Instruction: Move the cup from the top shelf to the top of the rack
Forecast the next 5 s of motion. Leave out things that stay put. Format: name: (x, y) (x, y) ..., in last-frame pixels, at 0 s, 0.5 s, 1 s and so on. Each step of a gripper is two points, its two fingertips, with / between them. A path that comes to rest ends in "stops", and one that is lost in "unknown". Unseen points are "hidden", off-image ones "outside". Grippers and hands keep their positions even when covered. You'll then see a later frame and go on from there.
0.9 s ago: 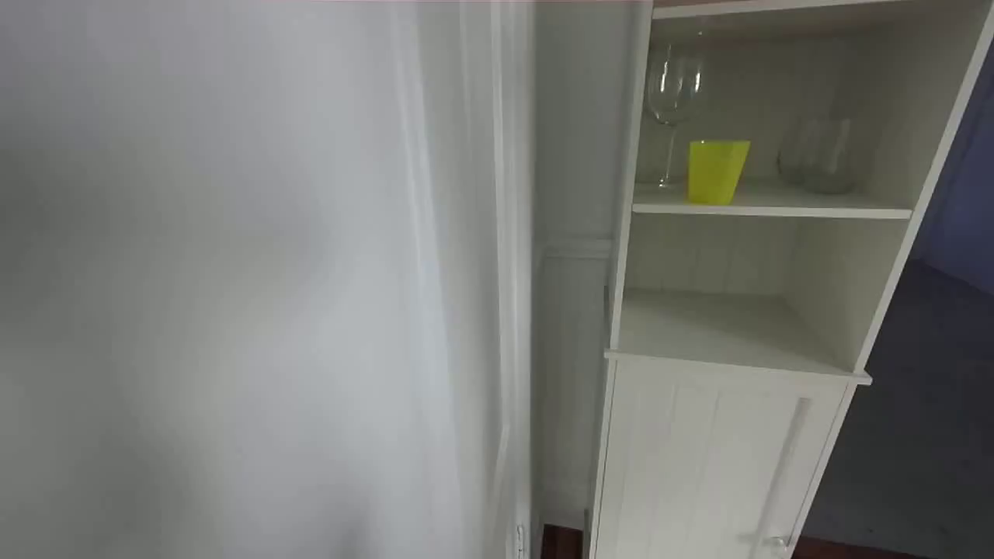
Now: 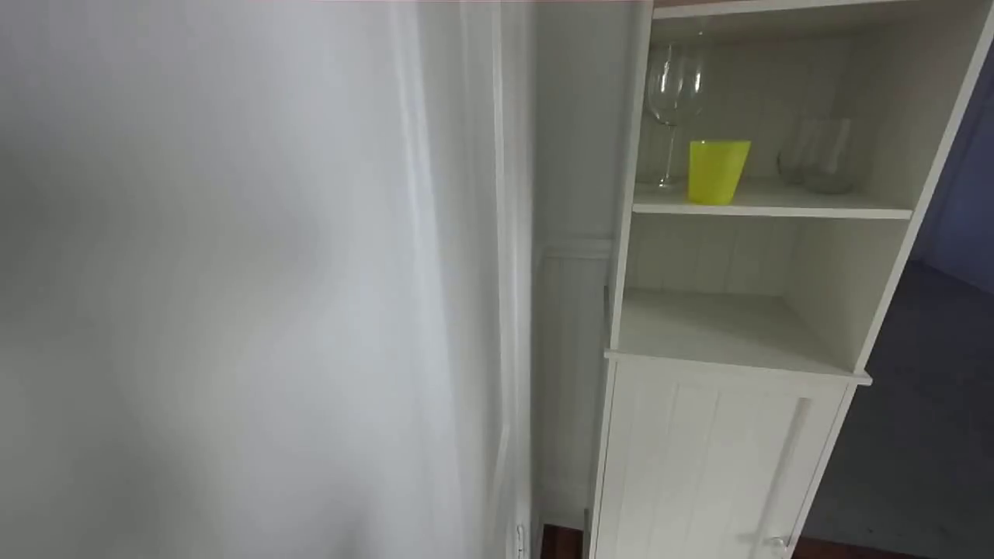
yellow plastic cup: (716, 171) (716, 171) (716, 171) (716, 171) (716, 171) (716, 171) (716, 171) (717, 171) (727, 161) (758, 159) (792, 159)
gripper: outside outside/(904, 199) (955, 216)/(854, 202) (866, 206)/(791, 174) (791, 194)/(741, 150) (769, 182)/(726, 136) (770, 186)/(730, 139) (753, 197)/(723, 161) (750, 182)/(740, 171) (761, 150)/(760, 147) (811, 177)/(808, 174)

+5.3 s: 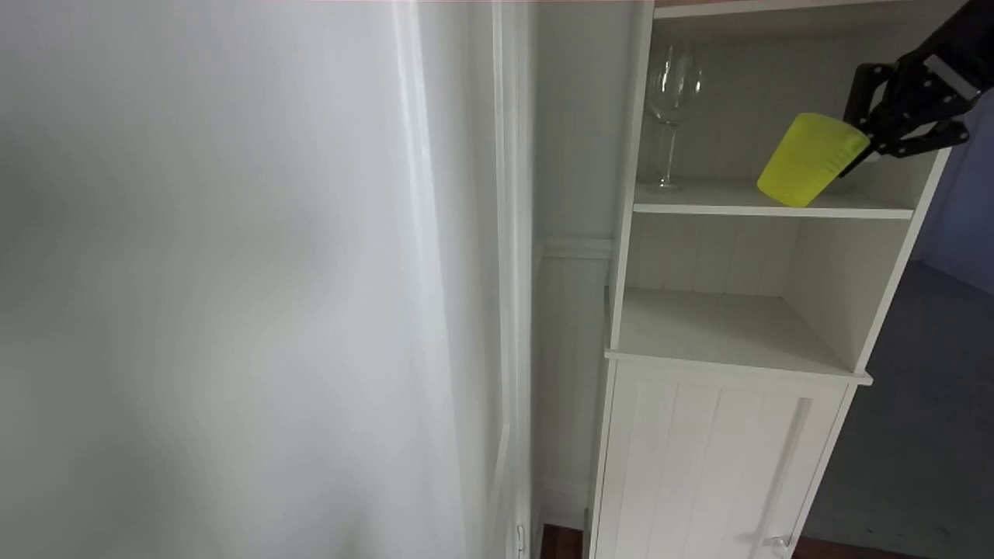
yellow plastic cup: (811, 158) (905, 109) (942, 37) (949, 4) hidden hidden hidden hidden hidden hidden hidden
gripper: (832, 176)/(828, 174) (933, 122)/(929, 120) (985, 52)/(980, 50) outside outside outside outside outside outside outside outside

